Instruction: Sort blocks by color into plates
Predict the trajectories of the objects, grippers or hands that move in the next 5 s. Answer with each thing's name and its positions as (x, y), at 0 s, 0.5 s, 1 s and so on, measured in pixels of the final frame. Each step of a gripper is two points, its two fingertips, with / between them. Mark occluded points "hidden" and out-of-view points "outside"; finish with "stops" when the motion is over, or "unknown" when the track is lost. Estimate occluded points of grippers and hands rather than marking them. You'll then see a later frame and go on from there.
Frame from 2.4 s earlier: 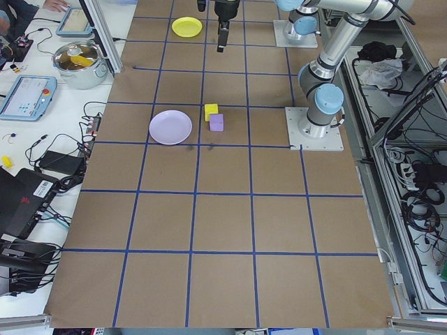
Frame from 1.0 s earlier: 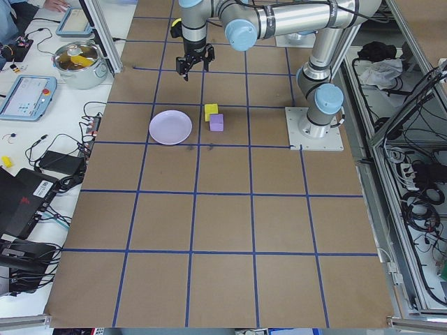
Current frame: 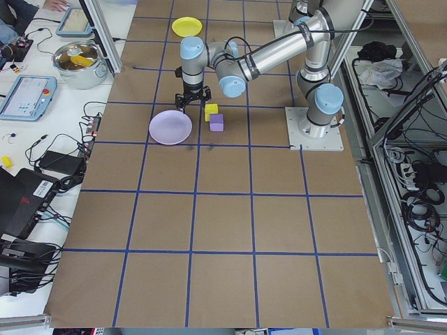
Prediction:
right gripper: (182, 114)/(205, 107) (187, 114)/(210, 110) (192, 115)/(216, 112) (199, 115)/(223, 112) (203, 117)/(227, 115) (204, 118)/(228, 117) (205, 119)/(228, 118) (206, 120)/(227, 119) (207, 120)/(226, 119) (208, 120)/(224, 119) (202, 118)/(217, 117)

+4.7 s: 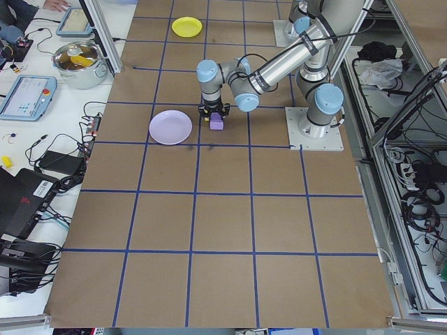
purple block: (217, 121) (205, 118) (194, 115) (176, 119) (171, 121) (170, 123) (168, 125) (164, 127) stops
right gripper: (208, 120)/(223, 119) (197, 117)/(212, 115) (186, 114)/(201, 112) (168, 117)/(183, 116) (163, 119)/(178, 118) (161, 121)/(176, 120) (158, 123)/(175, 121) (153, 124)/(175, 122) (151, 121)/(174, 118) (159, 111)/(177, 102) (181, 104)/(188, 90)

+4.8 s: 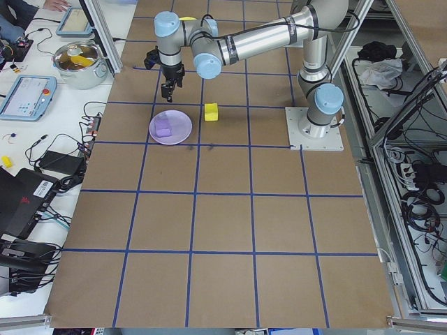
yellow block: (211, 112) (211, 112) (211, 112) (211, 112) (211, 110) (210, 103) (210, 96) (214, 76) (220, 53) (219, 51) (217, 53)
right gripper: (169, 102)/(180, 87) (203, 108)/(203, 95) (206, 112)/(205, 99) (208, 115)/(208, 104) (210, 116)/(210, 105) (210, 107)/(210, 98) (210, 99)/(210, 91) (216, 79)/(215, 72) (223, 56)/(222, 50) (222, 54)/(221, 48) (219, 56)/(218, 50)

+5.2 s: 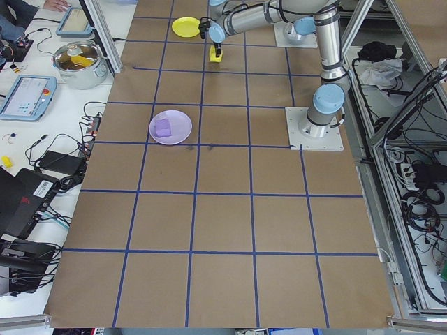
right gripper: (218, 57)/(217, 50) (217, 59)/(216, 51) (216, 57)/(215, 48) (214, 52)/(214, 42) (212, 46)/(213, 37) (213, 40)/(214, 30) (214, 33)/(215, 24) (215, 26)/(217, 17) stops
left gripper: outside outside outside outside outside outside outside (218, 59)/(214, 50) (215, 58)/(213, 49) (211, 57)/(210, 48) (207, 55)/(207, 46)

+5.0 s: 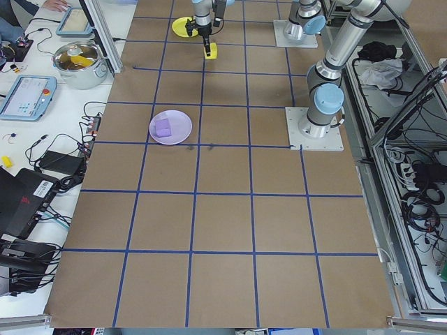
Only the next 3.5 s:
yellow block: (210, 51) (201, 39) (192, 27) (185, 20) (186, 24) stops
left gripper: (208, 56)/(208, 47) (199, 44)/(199, 36) (190, 32)/(190, 24) (184, 23)/(184, 15) (186, 21)/(185, 12) outside outside outside

